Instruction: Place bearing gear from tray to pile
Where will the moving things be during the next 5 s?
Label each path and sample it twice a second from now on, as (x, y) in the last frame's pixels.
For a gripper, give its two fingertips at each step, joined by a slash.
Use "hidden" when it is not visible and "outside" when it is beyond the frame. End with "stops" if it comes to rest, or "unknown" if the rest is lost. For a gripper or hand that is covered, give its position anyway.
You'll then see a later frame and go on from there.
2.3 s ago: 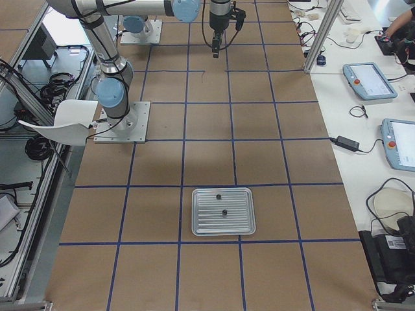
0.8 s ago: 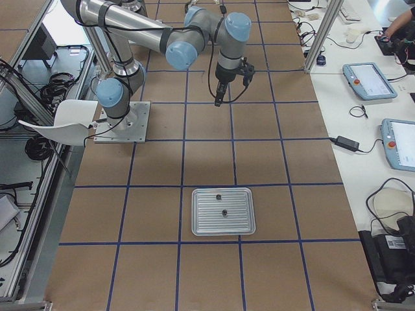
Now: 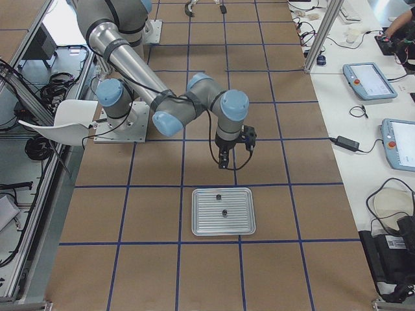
small dark bearing gear: (219, 196) hidden hidden hidden hidden hidden hidden hidden hidden (240, 149) (242, 86)
robot's right gripper: (219, 165)/(220, 184) (220, 191)/(221, 208) (218, 191)/(219, 208) (217, 190)/(218, 205) (217, 190)/(218, 205) (218, 190)/(218, 204) (218, 191)/(218, 204) (218, 194)/(218, 201) (222, 190)/(222, 195) (240, 144)/(240, 148) (244, 80)/(242, 84)

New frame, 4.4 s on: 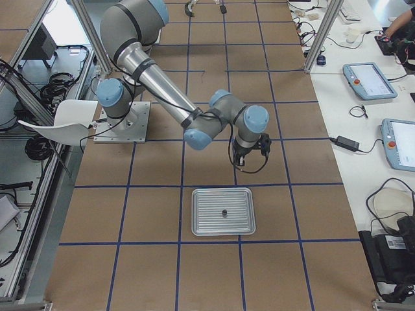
small dark bearing gear: (239, 164) (243, 94) (232, 75) (219, 61) (215, 57) hidden hidden (216, 57) stops
robot's left gripper: outside outside outside outside outside outside/(226, 4) (220, 29)/(223, 38) (223, 41)/(223, 50) (221, 46)/(220, 55) (219, 48)/(219, 57) (218, 51)/(217, 59)
robot's right gripper: (236, 157)/(236, 162) (246, 91)/(245, 94) (233, 58)/(232, 61) (219, 53)/(217, 55) (219, 51)/(213, 60) (237, 72)/(232, 85) (238, 124)/(235, 140) (232, 172)/(230, 190) (226, 193)/(225, 211) (229, 202)/(228, 219) (228, 204)/(227, 218)

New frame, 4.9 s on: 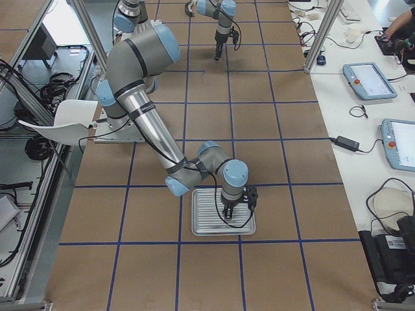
small dark bearing gear: (216, 57) (220, 41) (225, 24) hidden hidden hidden hidden hidden hidden hidden hidden
small dark bearing gear: (224, 212) (225, 213) (225, 213) (228, 184) (234, 128) hidden hidden hidden hidden hidden hidden
robot's left gripper: (218, 50)/(217, 59) (218, 54)/(218, 56) (229, 31)/(228, 33) (225, 3)/(224, 5) (219, 5)/(218, 6) (219, 3)/(218, 5) outside outside (230, 4)/(229, 11) (226, 28)/(226, 36) (220, 48)/(221, 56)
robot's right gripper: (228, 204)/(227, 218) (227, 207)/(226, 217) (224, 210)/(224, 215) (223, 189)/(222, 193) (236, 128)/(234, 132) (237, 78)/(234, 81) (227, 58)/(224, 60) (216, 61)/(213, 64) (227, 59)/(218, 67) (235, 67)/(227, 79) (223, 67)/(217, 80)

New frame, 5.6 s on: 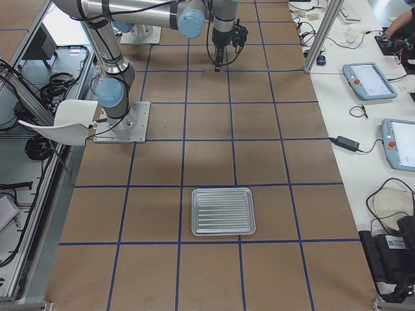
robot's left gripper: (217, 55)/(217, 64) (216, 57)/(216, 65) (219, 58)/(219, 61) (232, 34)/(232, 36) (229, 9)/(229, 11) (223, 5)/(223, 7) (222, 9)/(222, 11) (221, 10)/(221, 12) (220, 10)/(220, 12) (221, 7)/(220, 10) (221, 4)/(220, 9)

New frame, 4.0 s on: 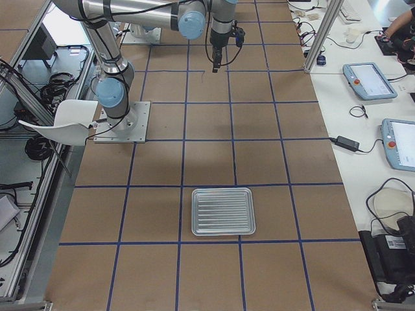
robot's left gripper: (220, 10)/(220, 12) (221, 7)/(220, 10) (221, 4)/(220, 9) (218, 8)/(218, 13) (216, 10)/(217, 14) (217, 8)/(218, 13) (223, 3)/(223, 9) outside outside outside outside
robot's right gripper: (214, 58)/(215, 72) (214, 59)/(215, 72) (218, 58)/(218, 71) (218, 60)/(218, 73) (216, 61)/(216, 74) (216, 61)/(216, 74) (220, 59)/(221, 73) (219, 54)/(219, 68) (213, 44)/(211, 58) (210, 41)/(208, 56) (208, 40)/(206, 55)

